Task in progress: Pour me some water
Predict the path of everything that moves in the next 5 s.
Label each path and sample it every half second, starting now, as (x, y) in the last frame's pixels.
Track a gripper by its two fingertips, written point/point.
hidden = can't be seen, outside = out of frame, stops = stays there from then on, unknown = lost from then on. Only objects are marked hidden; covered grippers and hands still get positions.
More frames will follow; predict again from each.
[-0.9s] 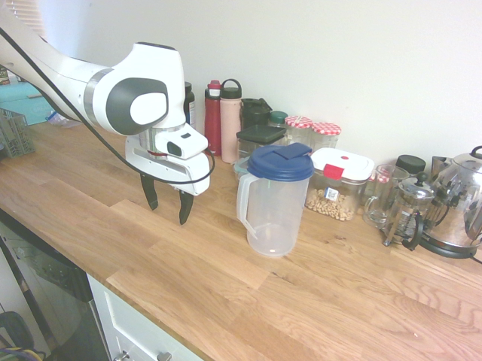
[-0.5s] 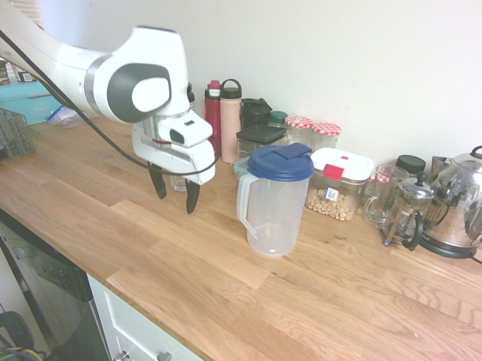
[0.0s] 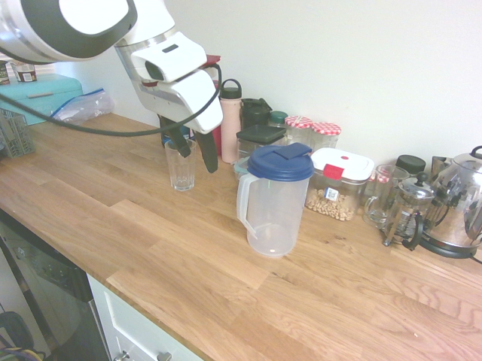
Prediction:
clear pitcher with blue lid: (275, 199) (275, 199) (275, 199) (275, 199) (276, 197) (263, 184) (216, 150) (191, 147) (187, 154) (206, 153) (212, 147)
gripper: (216, 162)/(192, 149) (248, 186)/(224, 171) (258, 193)/(233, 180) (260, 192)/(242, 181) (258, 189)/(249, 184) (253, 177)/(251, 176) (203, 136)/(200, 136) (191, 124)/(188, 124) (183, 126)/(180, 128) (202, 116)/(200, 117) (206, 110)/(203, 111)

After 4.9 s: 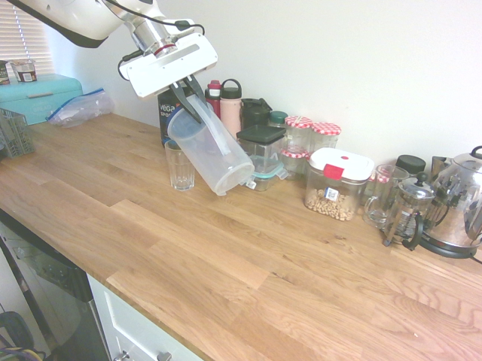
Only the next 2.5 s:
clear pitcher with blue lid: (210, 147) (217, 147) (225, 147) (236, 153) (254, 171) (272, 189)
gripper: (205, 109)/(203, 111) (204, 103)/(201, 104) (231, 108)/(227, 109) (232, 146)/(229, 146) (259, 171)/(256, 170) (262, 183)/(259, 182)

